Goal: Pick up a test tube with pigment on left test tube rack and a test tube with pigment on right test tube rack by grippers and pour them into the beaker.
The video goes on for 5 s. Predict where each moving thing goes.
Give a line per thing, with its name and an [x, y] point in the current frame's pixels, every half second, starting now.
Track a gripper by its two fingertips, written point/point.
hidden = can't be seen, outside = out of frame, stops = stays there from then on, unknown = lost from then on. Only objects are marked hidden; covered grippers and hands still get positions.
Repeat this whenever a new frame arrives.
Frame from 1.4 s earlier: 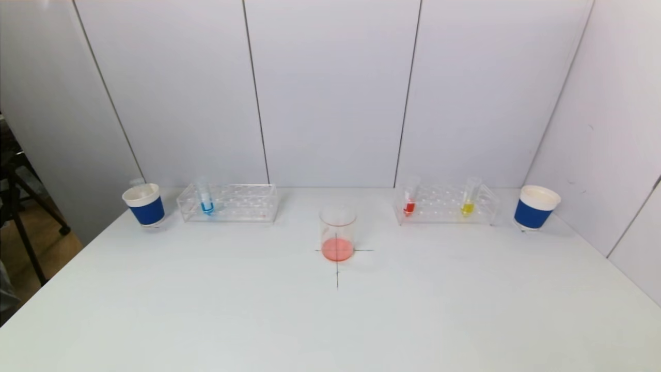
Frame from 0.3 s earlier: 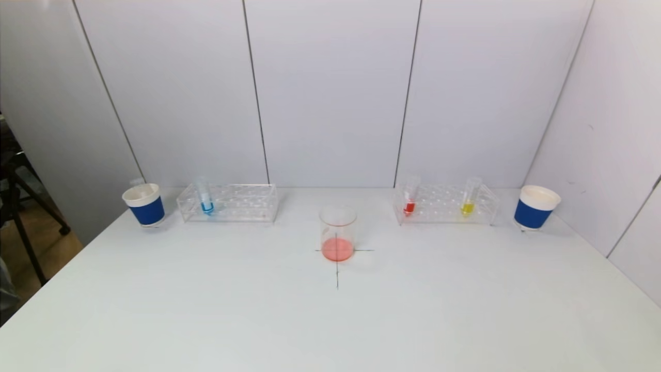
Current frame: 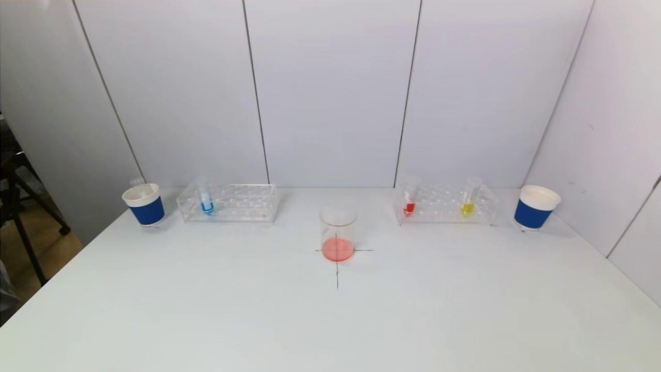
robot's right gripper: outside [656, 148]/outside [568, 150]/[636, 150] [524, 162]/[583, 162] [497, 172]/[550, 172] [481, 181]/[529, 183] [472, 188]/[517, 190] [467, 186]/[510, 188] [464, 179]/[506, 181] [460, 178]/[501, 180] [458, 179]/[499, 181]

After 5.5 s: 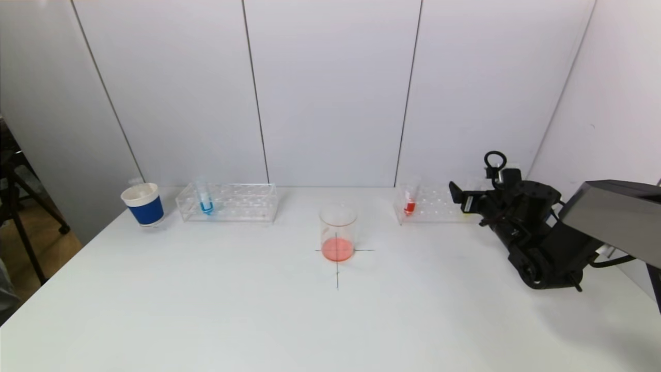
test tube with yellow pigment: [471, 197] [471, 197] [471, 197] [471, 197] [472, 197] [475, 189] [489, 153] [503, 116] [490, 94] [454, 85] [424, 102]
robot's right gripper: [457, 180]/[497, 182] [457, 179]/[497, 181] [457, 179]/[496, 181] [470, 180]/[484, 181] [472, 180]/[482, 181] [473, 179]/[483, 180] [480, 160]/[490, 160] [499, 112]/[510, 113] [514, 37]/[527, 37] [454, 50]/[464, 46] [416, 81]/[423, 74]

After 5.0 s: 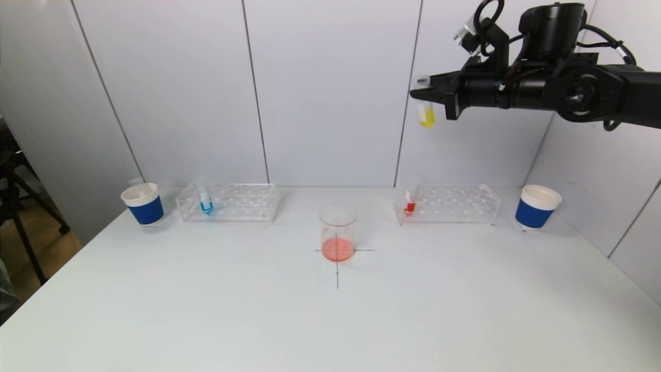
test tube with yellow pigment: [424, 102] [396, 128] [365, 147] [351, 155] [337, 163] [342, 168] [348, 172] [350, 173] stops
robot's right gripper: [416, 81]/[423, 74] [388, 116]/[393, 107] [355, 139]/[358, 130] [328, 154]/[331, 144] [326, 161]/[328, 151] [337, 170]/[338, 159] [340, 176]/[341, 166] [342, 176]/[343, 166] [342, 176]/[343, 166] stops

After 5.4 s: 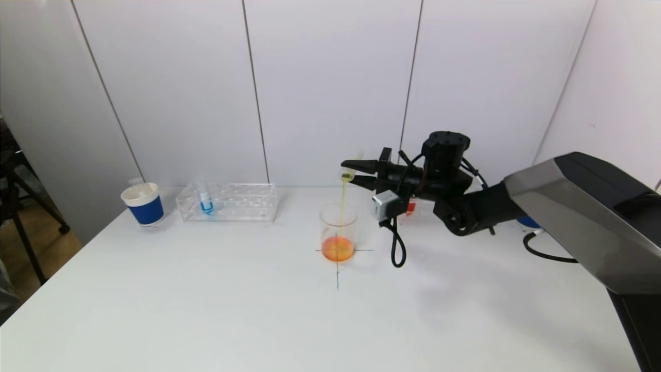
test tube with yellow pigment: [353, 167] [354, 163] [355, 160] [358, 158] [360, 157] [379, 133] [415, 115] [462, 111] [511, 117] [545, 139] [550, 158]
robot's right gripper: [344, 169]/[344, 160] [344, 165]/[344, 156] [344, 161]/[344, 153] [345, 170]/[346, 161] [350, 155]/[353, 144] [366, 124]/[373, 115] [403, 95]/[413, 90] [458, 86]/[469, 83] [511, 91]/[522, 91] [547, 113]/[558, 113] [549, 136]/[561, 137]

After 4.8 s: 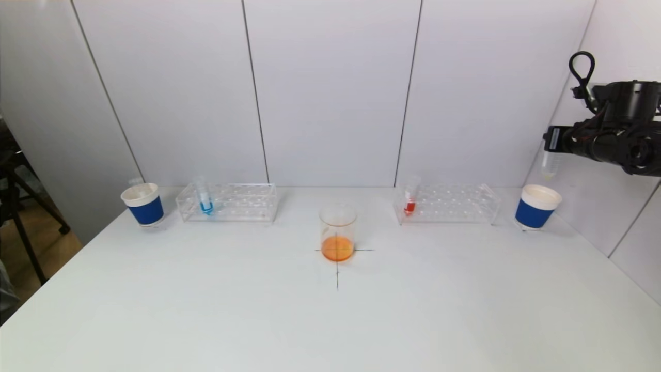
test tube with yellow pigment: [552, 153] [547, 167] [543, 182] [541, 191] [540, 194] [539, 197] stops
robot's right gripper: [551, 129]/[562, 130] [547, 143]/[559, 144] [543, 160]/[554, 161] [541, 169]/[551, 170] [540, 171]/[551, 172] [535, 172]/[556, 174] [526, 168]/[570, 173] [537, 127]/[590, 128] [579, 128]/[651, 127] outside outside

